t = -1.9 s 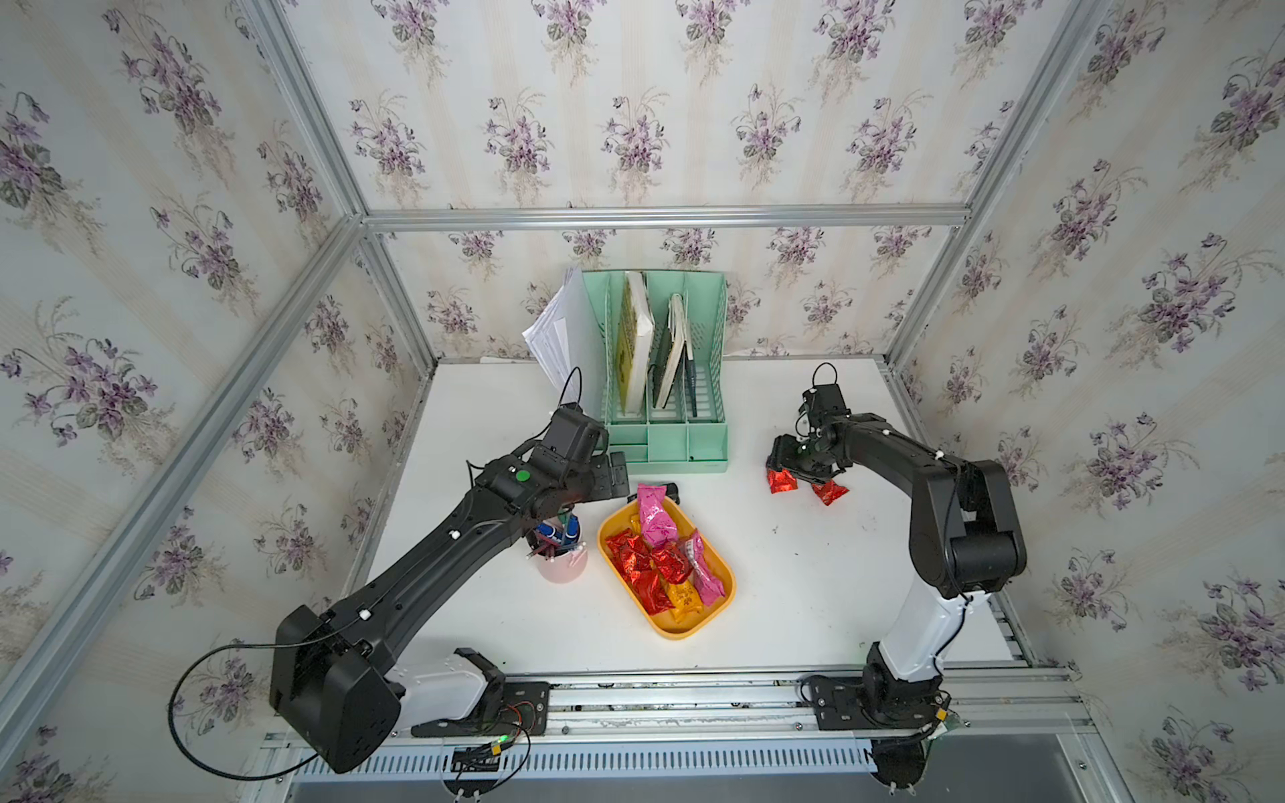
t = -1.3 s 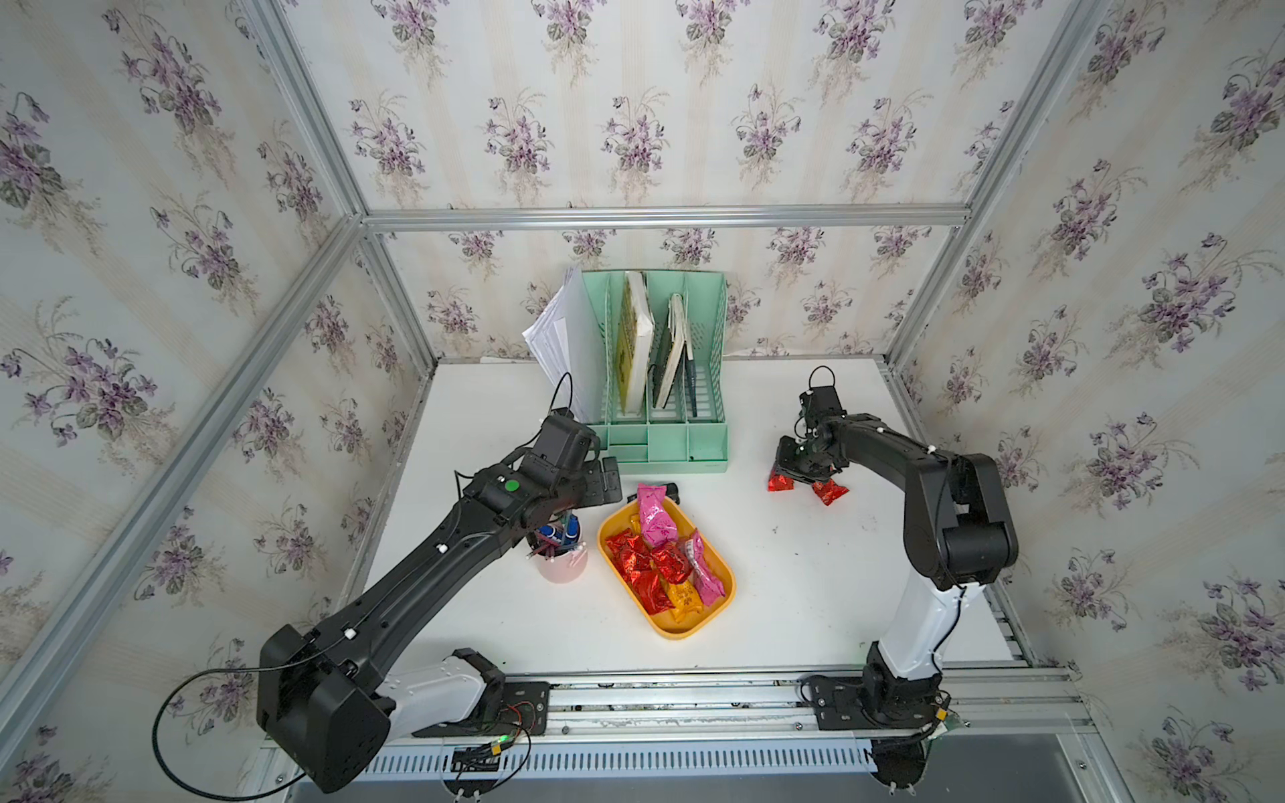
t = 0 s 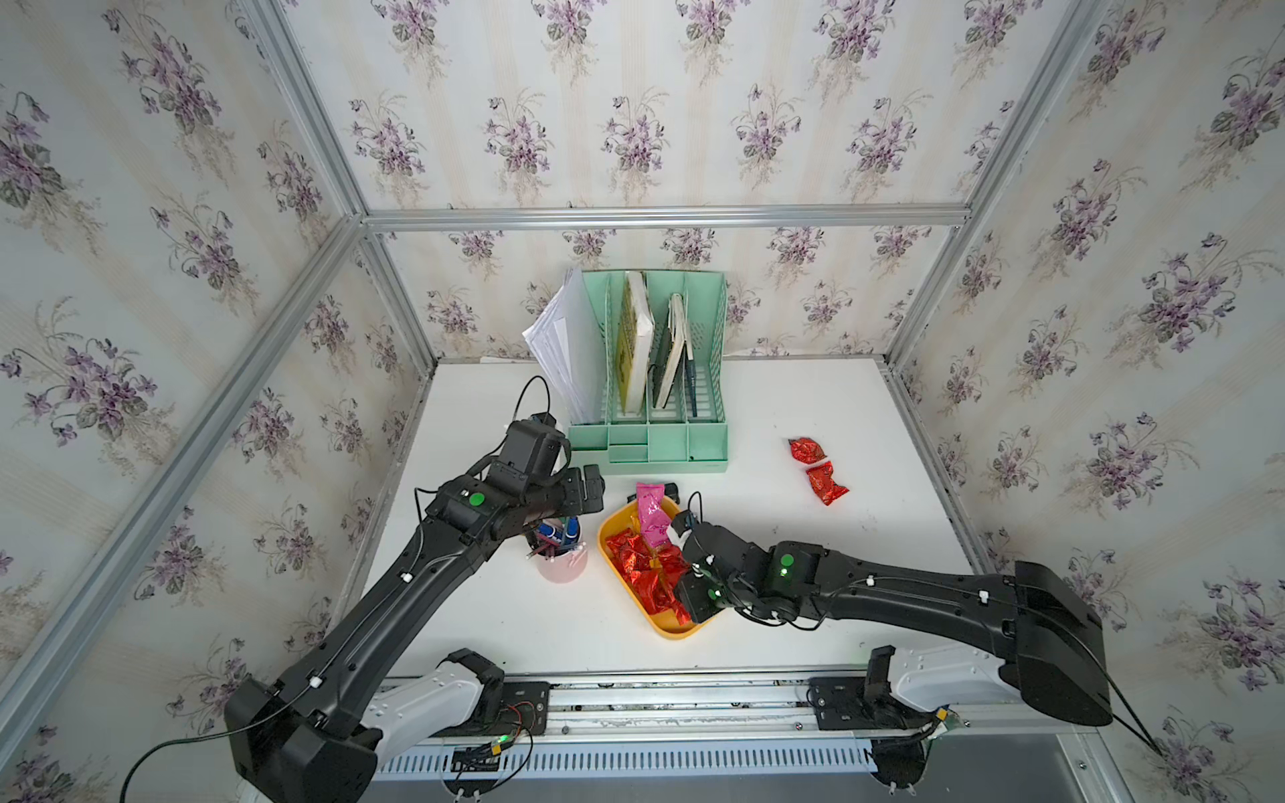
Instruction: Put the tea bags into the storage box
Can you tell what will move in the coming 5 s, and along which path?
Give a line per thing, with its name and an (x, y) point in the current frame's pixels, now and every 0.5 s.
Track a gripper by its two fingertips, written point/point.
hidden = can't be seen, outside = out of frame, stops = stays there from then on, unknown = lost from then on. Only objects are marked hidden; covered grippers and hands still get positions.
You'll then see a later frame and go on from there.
red tea bag: (687, 604) (688, 603) (689, 602) (689, 602) (689, 602) (689, 602) (689, 602) (689, 602) (694, 599) (705, 592) (711, 586)
red tea bag: (805, 450) (805, 450) (805, 450) (805, 450) (802, 455) (797, 458) (764, 482) (724, 535) (706, 572) (709, 567) (715, 562)
robot's left gripper: (553, 493)/(603, 484) (546, 507)/(596, 498) (564, 496)/(613, 489) (570, 479)/(618, 469) (589, 474)/(634, 475) (618, 476)/(657, 484) (591, 474)/(637, 478) (569, 493)/(617, 496) (560, 517)/(607, 520) stops
robot's right gripper: (676, 593)/(683, 588) (657, 570)/(686, 559) (744, 472)/(772, 484) (802, 425)/(829, 439) (793, 439)/(819, 448) (794, 449)/(796, 450) (780, 457)/(782, 458) (703, 522)/(705, 523) (707, 555)/(710, 556) (707, 531)/(723, 535) (744, 487)/(769, 499)

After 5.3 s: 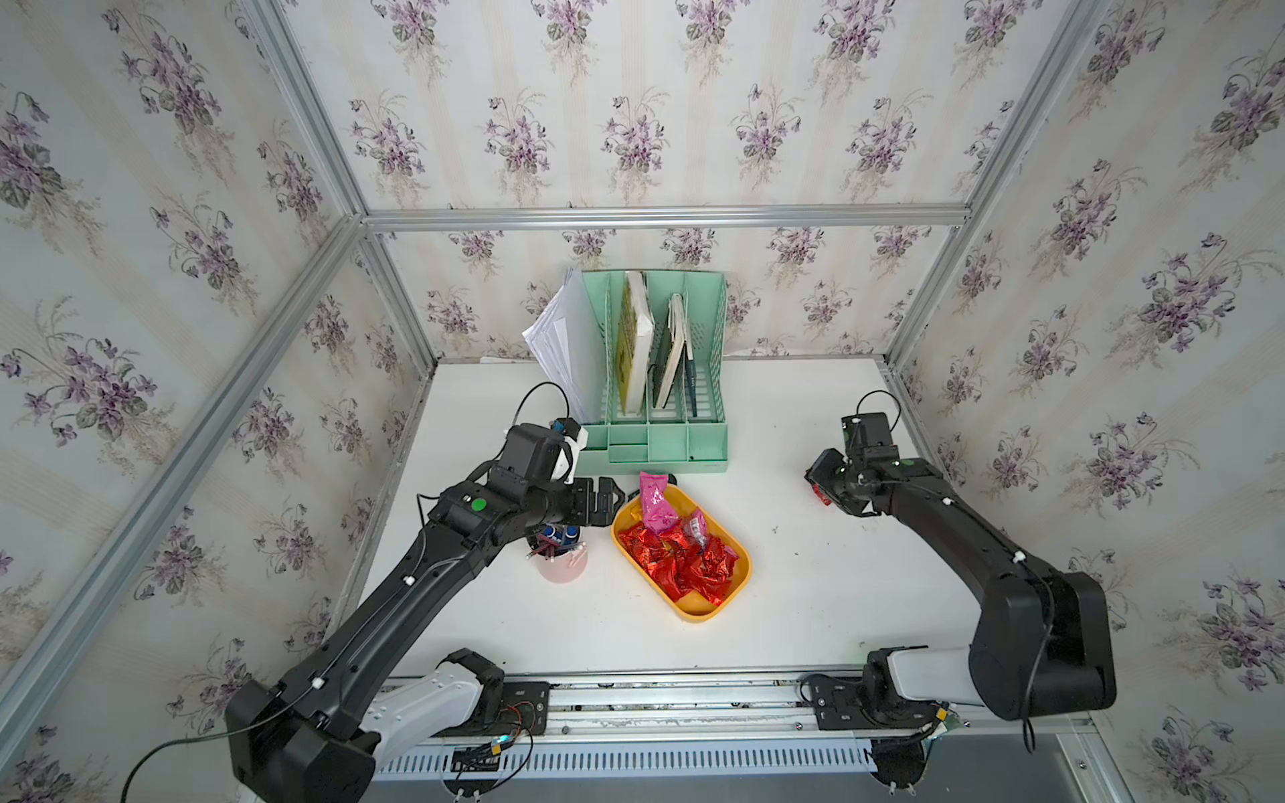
red tea bag: (825, 484) (825, 484) (820, 487) (807, 476) (691, 467) (642, 501) (641, 532) stops
robot's left gripper: (577, 496)/(623, 497) (593, 471)/(639, 470) (594, 476)/(639, 475) (581, 483)/(628, 481) (565, 477)/(614, 472) (540, 488)/(591, 480) (525, 504)/(578, 496) (507, 495)/(562, 488) (465, 474)/(518, 455) (455, 496)/(503, 479) (486, 479)/(533, 476)
robot's right gripper: (809, 473)/(830, 490) (812, 448)/(839, 465) (804, 483)/(829, 498) (810, 478)/(818, 483) (690, 467)/(698, 467) (633, 524)/(640, 524) (634, 532)/(642, 534) (619, 488)/(645, 496) (796, 431)/(821, 447) (836, 482)/(867, 490) (818, 468)/(864, 475)

